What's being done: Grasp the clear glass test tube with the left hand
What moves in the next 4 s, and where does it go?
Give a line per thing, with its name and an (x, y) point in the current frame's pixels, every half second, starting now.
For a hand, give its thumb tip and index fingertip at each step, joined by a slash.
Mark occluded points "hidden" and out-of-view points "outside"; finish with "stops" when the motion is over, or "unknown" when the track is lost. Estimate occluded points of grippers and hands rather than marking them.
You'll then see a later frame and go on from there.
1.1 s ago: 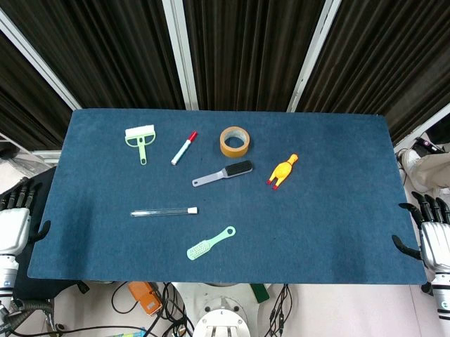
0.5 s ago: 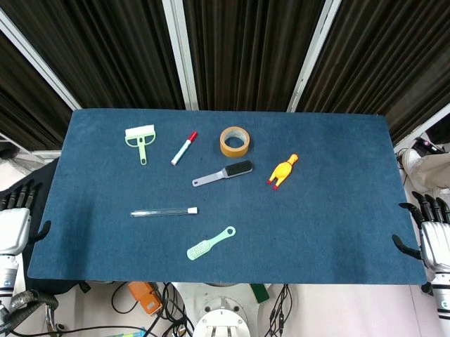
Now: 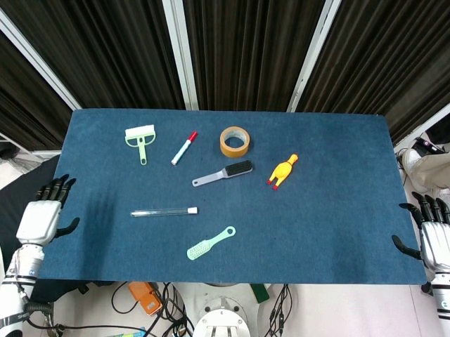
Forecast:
left robot hand: (78, 218)/(75, 179) (124, 224)/(130, 187) (157, 226)/(164, 197) (162, 222)/(167, 202) (162, 219)/(167, 205) (162, 217)/(165, 207) (162, 216)/(164, 207) (162, 215)/(164, 207) (163, 211)/(165, 202)

